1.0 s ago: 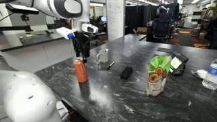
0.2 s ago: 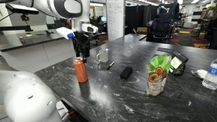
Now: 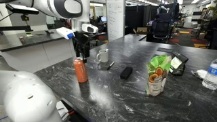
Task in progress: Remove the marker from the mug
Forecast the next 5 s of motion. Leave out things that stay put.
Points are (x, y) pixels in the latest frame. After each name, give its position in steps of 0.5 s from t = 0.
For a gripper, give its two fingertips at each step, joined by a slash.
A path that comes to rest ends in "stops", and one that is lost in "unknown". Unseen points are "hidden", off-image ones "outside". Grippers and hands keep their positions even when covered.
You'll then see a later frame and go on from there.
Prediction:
gripper: (85, 62)/(79, 57) (89, 58)/(83, 54) (98, 55)/(93, 51) (102, 53)/(97, 50) (102, 51)/(98, 47) (103, 50)/(100, 47) (106, 51)/(103, 47) (106, 51)/(105, 48) stops

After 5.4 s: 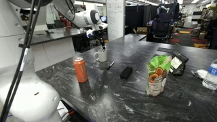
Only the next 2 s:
black and white marker: (102, 54) (102, 47) (104, 44) (105, 58) (102, 69)
gripper: (104, 49)/(104, 48) (105, 40)/(104, 39) (106, 36)/(106, 35) (107, 54)/(108, 53) (104, 64)/(105, 62)

